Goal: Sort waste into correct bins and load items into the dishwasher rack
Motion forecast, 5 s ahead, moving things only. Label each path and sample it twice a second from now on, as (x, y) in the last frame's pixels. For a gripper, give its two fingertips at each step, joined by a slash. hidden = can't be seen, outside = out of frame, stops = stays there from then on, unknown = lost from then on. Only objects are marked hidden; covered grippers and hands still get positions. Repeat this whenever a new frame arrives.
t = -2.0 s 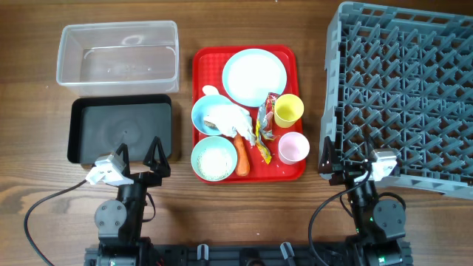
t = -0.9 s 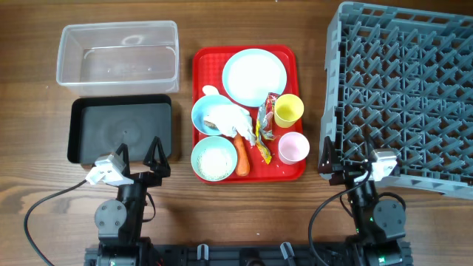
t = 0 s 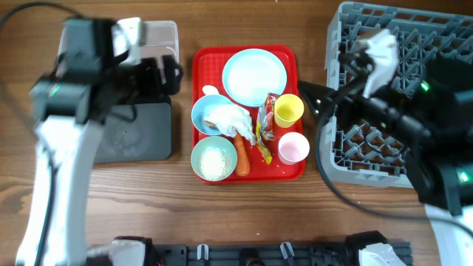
crumpled white napkin: (231, 121) (236, 124) (192, 99) (148, 74) (127, 64) stops
yellow wrapper: (262, 142) (265, 143) (265, 143) (265, 143) (265, 143) (258, 145) (224, 105) hidden (128, 46) stops
robot's left gripper: (138, 74)/(180, 72) (224, 106)/(242, 108) (227, 89)/(228, 89) (107, 36)/(139, 20) (234, 85)/(261, 95) (258, 122)/(267, 127) (247, 93)/(247, 93) (117, 32)/(151, 22) (228, 89)/(256, 98) (250, 111)/(270, 128) (262, 119)/(272, 128)
robot's right gripper: (300, 83)/(338, 58) (280, 88)/(308, 79) (280, 84)/(308, 75) (280, 83)/(309, 74) (282, 82)/(312, 74) (286, 84)/(317, 77) stops

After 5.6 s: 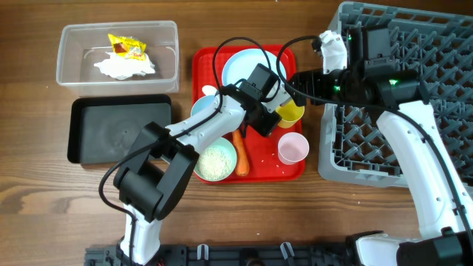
blue bowl: (213, 115) (213, 115) (213, 115) (213, 115) (212, 114) (210, 112) (209, 112) hidden (152, 112) (134, 127) (115, 142)
brown food scrap: hidden (212, 121) (212, 121) (212, 121) hidden hidden hidden hidden hidden hidden (153, 117)
robot's left gripper: (272, 123)/(272, 123) (247, 92)/(247, 92) (121, 42)/(157, 37) (232, 95)/(249, 103) (236, 115)/(246, 119) (225, 107)/(233, 110) (228, 109)/(228, 109) (224, 86)/(224, 86) (150, 109)/(150, 109) (152, 124)/(156, 122) (123, 139)/(143, 130)

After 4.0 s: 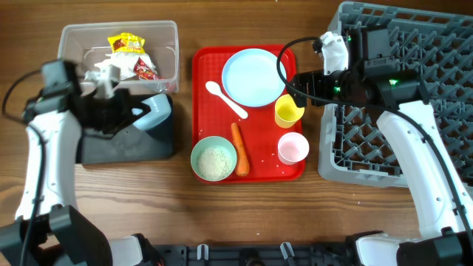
blue bowl: (152, 112) (134, 127) (115, 142) (142, 129) (191, 109) (218, 99) (214, 107) stops
green bowl: (214, 158) (214, 158) (214, 158) (214, 158) (214, 158) (214, 158) (214, 158) (214, 158) (213, 154) (211, 149) (175, 135)
white rice: (214, 163) (214, 163) (214, 163) (214, 163) (214, 163) (214, 163) (214, 163) hidden hidden (211, 154) (175, 140)
robot's left gripper: (150, 109)/(150, 109) (152, 124)/(156, 122) (123, 139)/(143, 130) (134, 136)/(134, 136) (189, 78)/(189, 78) (237, 114)/(237, 114) (217, 111)/(240, 124) (216, 165)/(233, 176) (229, 173)/(230, 174) (230, 156)/(231, 156) (188, 134)/(188, 134)

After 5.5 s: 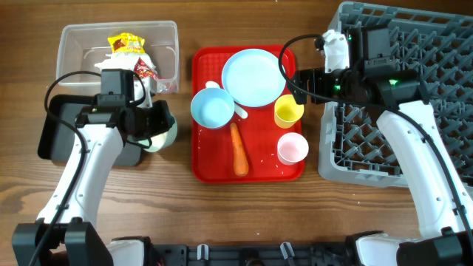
green bowl: (155, 131) (134, 121) (111, 112) (104, 100) (91, 98) (83, 95) (91, 86) (138, 101) (205, 138) (214, 149) (213, 149)
white rice: (154, 135) (131, 129) (108, 125) (100, 134) (99, 132) stops
robot's left gripper: (173, 122)/(173, 122) (132, 102)/(132, 102) (112, 100)/(112, 100) (106, 93)/(106, 93) (85, 94)/(85, 94) (84, 94)/(84, 94) (77, 87)/(77, 87) (184, 73)/(184, 73) (239, 136)/(240, 136) (226, 157)/(233, 160) (175, 126)/(197, 129)

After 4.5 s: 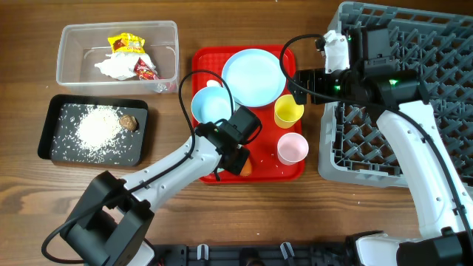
brown food scrap: (128, 123) hidden hidden hidden (140, 118) stops
white rice: (99, 130) (99, 130) (99, 130) (106, 129) (110, 129) stops
carrot: (242, 151) (248, 149) (251, 148) (251, 148) (251, 148) (251, 148) (249, 147) (230, 135) (189, 120) (117, 124) (122, 129)
black bin: (93, 130) (93, 130) (93, 130) (101, 130) (107, 129) stops
robot's left gripper: (222, 154)/(236, 162) (170, 125)/(193, 127) (131, 138)/(149, 133) (147, 139)/(160, 135) (159, 100)/(181, 99) (248, 142)/(269, 145) (243, 163)/(272, 163) (249, 164)/(258, 164) (184, 131)/(195, 129) (124, 139)/(132, 133) (121, 149)/(141, 134)
robot's right gripper: (289, 86)/(323, 81) (289, 86)/(323, 82) (289, 86)/(323, 82) (289, 86)/(323, 82) (289, 87)/(324, 82) (290, 87)/(325, 83) (314, 73)/(352, 83) stops

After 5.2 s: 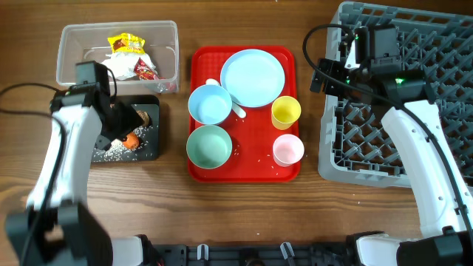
yellow cup: (285, 112) (285, 112) (284, 112) (270, 90) (236, 84) (236, 86) (243, 86) (241, 83) (257, 74) (291, 82) (348, 117)
robot's left gripper: (113, 144)/(137, 127) (184, 109)/(217, 107) (263, 105)/(285, 111) (275, 99)/(275, 99) (220, 80)/(220, 80) (235, 84)/(235, 84) (237, 82)/(237, 82) (241, 80)/(244, 84) (234, 82)/(241, 85) (215, 80)/(238, 82) (212, 80)/(237, 81)
robot's right gripper: (314, 75)/(352, 84) (302, 76)/(338, 81) (319, 69)/(356, 76) (319, 72)/(356, 77) (279, 86)/(284, 66) (250, 103)/(248, 83) (246, 100)/(245, 85) (244, 98)/(244, 82) (261, 80)/(267, 69) (291, 85)/(309, 87) (394, 108)/(419, 121)

